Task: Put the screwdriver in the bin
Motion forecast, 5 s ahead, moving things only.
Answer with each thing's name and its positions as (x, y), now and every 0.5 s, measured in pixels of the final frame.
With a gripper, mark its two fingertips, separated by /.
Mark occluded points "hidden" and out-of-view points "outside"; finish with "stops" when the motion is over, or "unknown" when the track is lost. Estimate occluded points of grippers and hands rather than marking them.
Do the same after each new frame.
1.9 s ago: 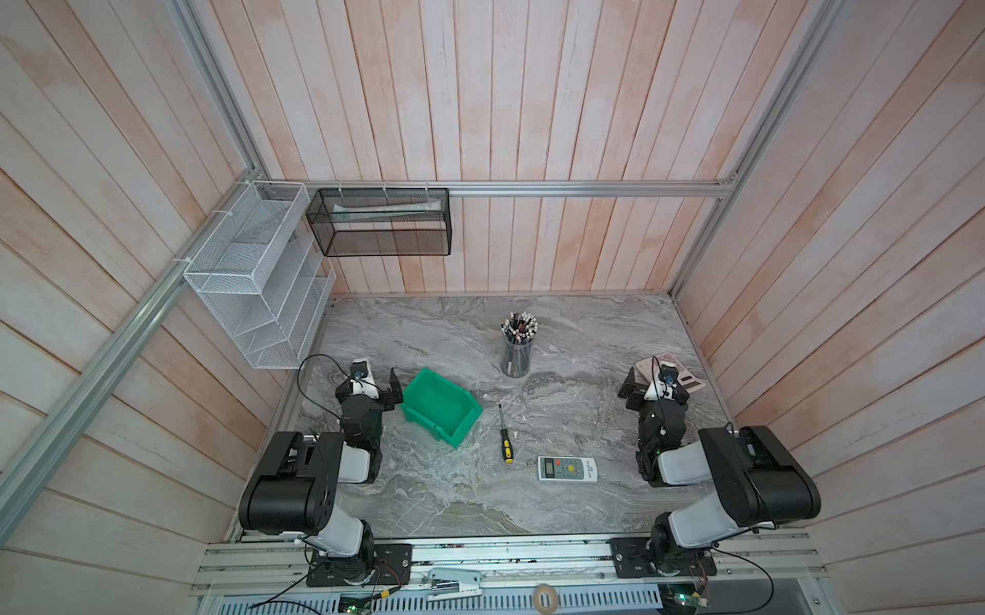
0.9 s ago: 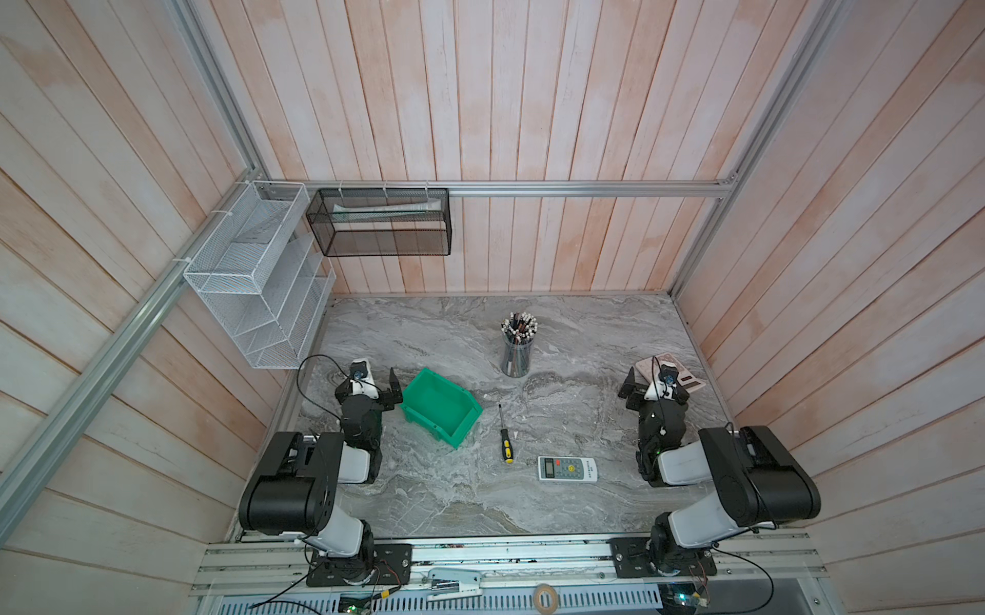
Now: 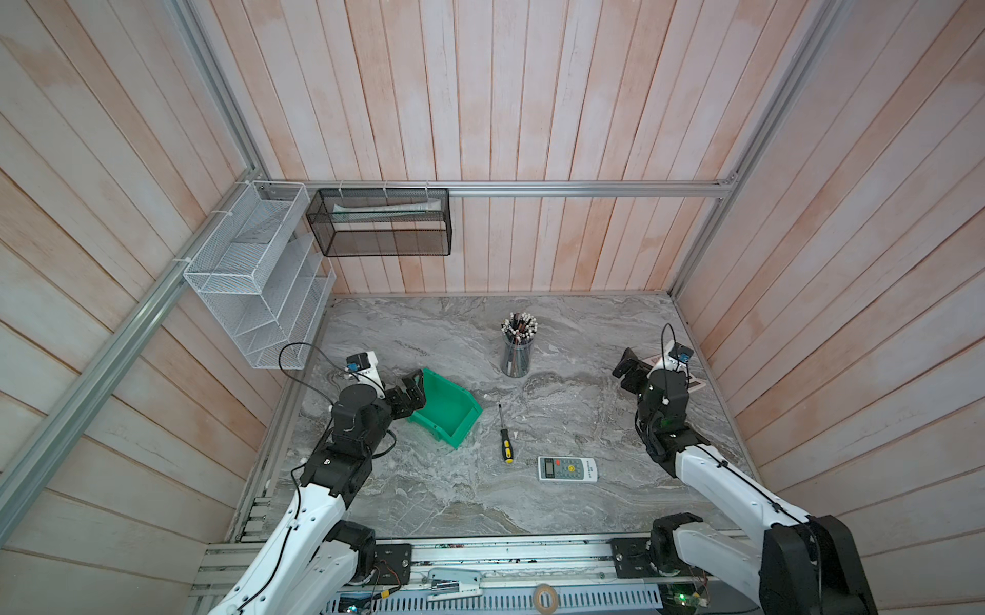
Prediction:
black and yellow screwdriver: (505, 438) (505, 438) (505, 438) (505, 438) (506, 438) (513, 426) (509, 407) (483, 389) (466, 387) (457, 390) (455, 394)
green plastic bin: (439, 407) (439, 407) (439, 407) (439, 407) (439, 407) (439, 407) (450, 396) stops
left gripper: (397, 378)/(422, 369) (416, 394)/(437, 392) (423, 407)/(445, 408) (425, 413)/(448, 414) (426, 412)/(450, 415) (429, 405)/(451, 408) (437, 384)/(458, 389) (425, 377)/(446, 378) (416, 389)/(439, 390) (411, 394)/(435, 396) (409, 395)/(434, 396)
right gripper: (628, 347)/(646, 363) (543, 395)/(559, 395) (507, 433)/(523, 431) (502, 451)/(517, 449) (504, 451)/(515, 450) (511, 438)/(520, 435) (508, 417)/(516, 414) (481, 398)/(487, 392) (463, 397)/(469, 390) (453, 398)/(460, 391) (450, 400)/(458, 394)

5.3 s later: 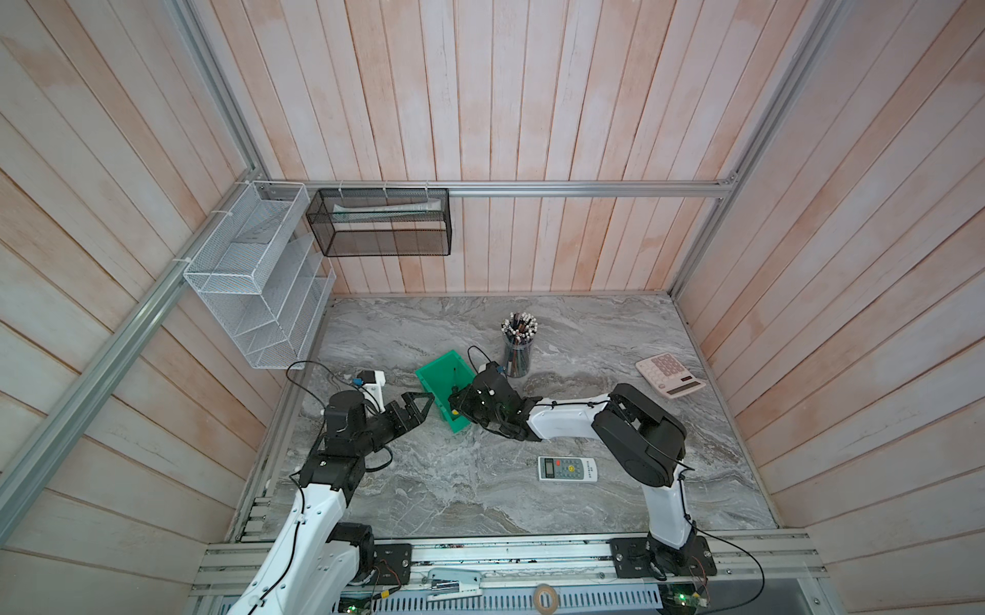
left gripper: (408, 394)/(434, 395) (407, 392)/(434, 395) (406, 392)/(432, 394) (405, 390)/(430, 391) (400, 368)/(425, 366) (368, 360)/(401, 357) (347, 367)/(385, 363) (347, 370)/(386, 366) (351, 369)/(391, 366) stops
right gripper: (449, 401)/(457, 395) (446, 400)/(456, 392) (442, 390)/(460, 384) (439, 376)/(464, 370) (494, 352)/(517, 352) (594, 358)/(625, 365) (633, 372)/(679, 387) (633, 372)/(682, 390) (628, 377)/(678, 394) (628, 383)/(679, 397) (635, 373)/(680, 382)

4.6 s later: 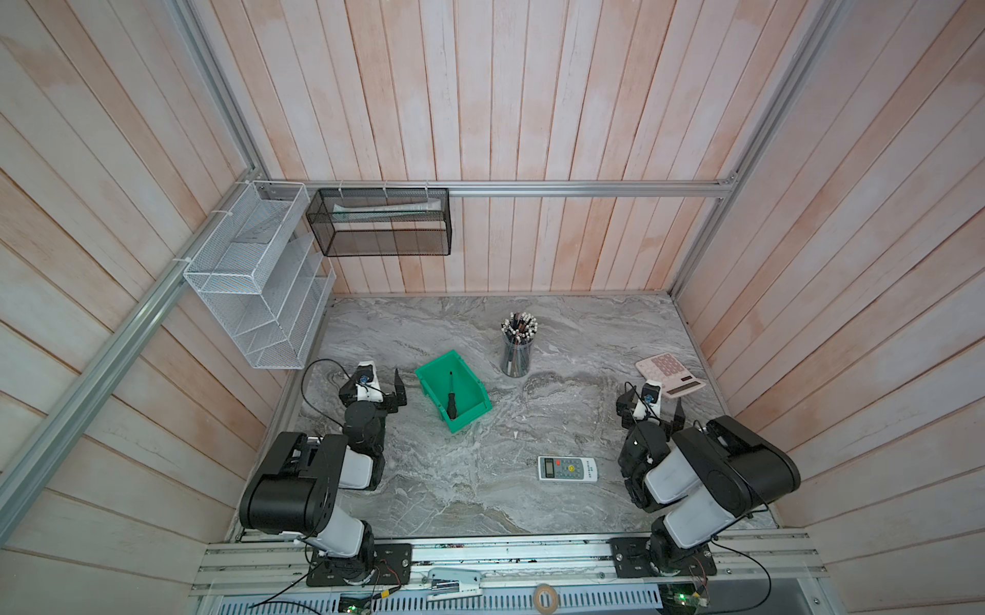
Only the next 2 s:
right gripper: (630, 384)/(680, 397) (637, 369)/(680, 377) (633, 366)/(674, 369) stops

